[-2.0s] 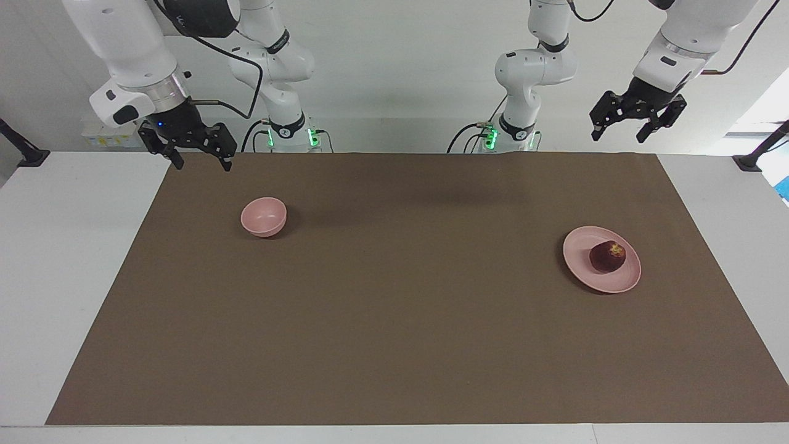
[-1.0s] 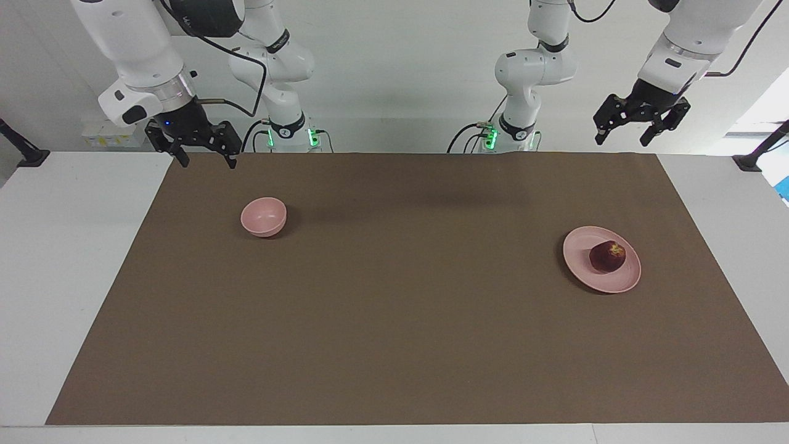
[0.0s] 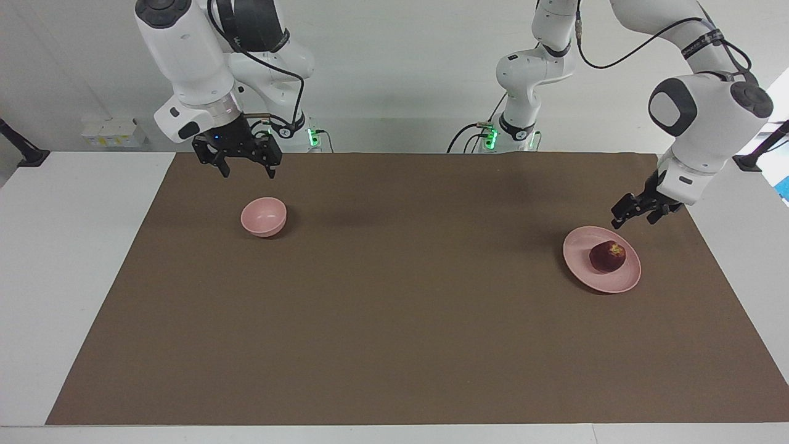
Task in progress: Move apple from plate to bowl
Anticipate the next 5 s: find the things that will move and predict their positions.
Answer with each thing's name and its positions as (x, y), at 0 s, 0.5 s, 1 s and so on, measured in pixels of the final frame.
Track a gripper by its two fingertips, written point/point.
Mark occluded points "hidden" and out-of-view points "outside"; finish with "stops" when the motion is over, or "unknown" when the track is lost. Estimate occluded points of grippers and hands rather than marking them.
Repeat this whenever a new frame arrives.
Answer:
dark red apple: (608, 257) (608, 257) (608, 257) (604, 255) (615, 250) (588, 231) (536, 195) (506, 177) (497, 173) (488, 169) (485, 169)
robot's left gripper: (619, 224)/(653, 219) (602, 257)/(631, 251) (595, 258)/(624, 252) (595, 259)/(614, 254) (605, 247)/(627, 246) (573, 224)/(592, 226) (526, 191)/(542, 200) (499, 170)/(513, 182) (480, 160)/(495, 173) (478, 160)/(493, 173) (472, 161)/(488, 174)
robot's right gripper: (230, 173)/(272, 174) (263, 193)/(302, 196) (312, 203)/(344, 212) (353, 196)/(377, 213) (388, 186)/(403, 212) (430, 175)/(435, 207) (450, 169)/(457, 199) (462, 167)/(470, 195) (470, 165)/(478, 191) (470, 163)/(480, 190) (474, 164)/(483, 186)

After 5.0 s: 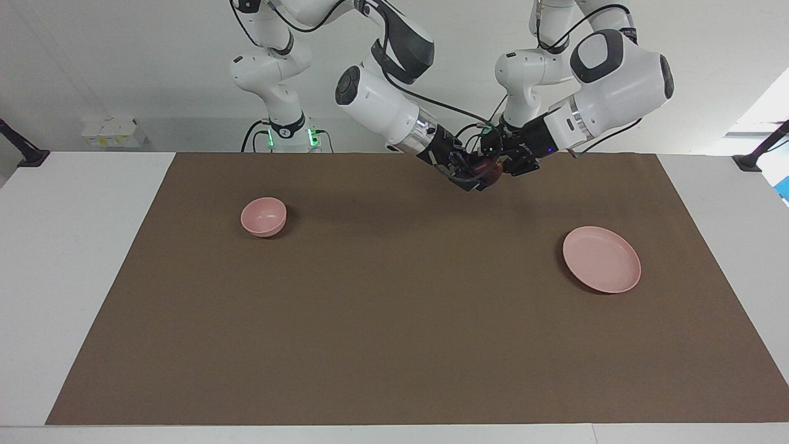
dark red apple: (485, 169) (482, 169) (482, 169) (421, 170) (379, 178) (364, 178) (305, 182) (258, 195) (263, 215) stops
robot's left gripper: (472, 161)/(488, 174) (470, 162)/(486, 174) (475, 155)/(503, 167) (536, 149)/(573, 150) (576, 144)/(617, 142) (590, 146)/(630, 142) (584, 145)/(624, 142) stops
robot's right gripper: (474, 164)/(483, 186) (471, 165)/(480, 186) (454, 170)/(464, 191) (407, 168)/(422, 186) (348, 178)/(370, 191) (283, 183)/(310, 193) (244, 189)/(272, 195) (248, 208)/(273, 215) (248, 215)/(272, 221) (231, 203)/(265, 208) (206, 191)/(246, 194)

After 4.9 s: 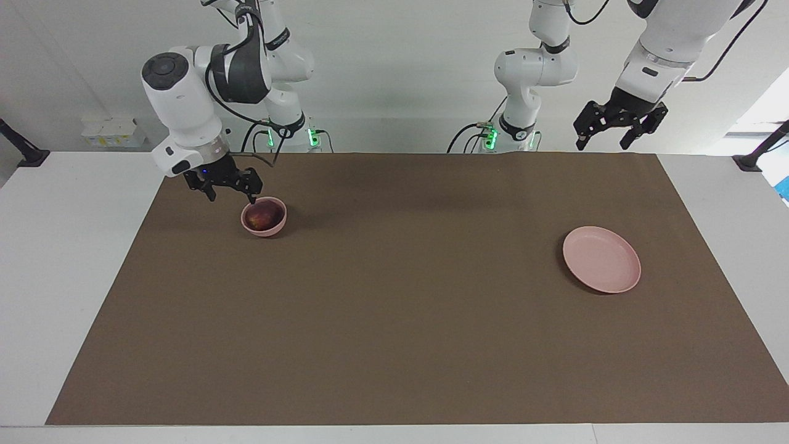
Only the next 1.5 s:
robot's right gripper: (212, 196)/(250, 199) (190, 161)/(233, 164) stops

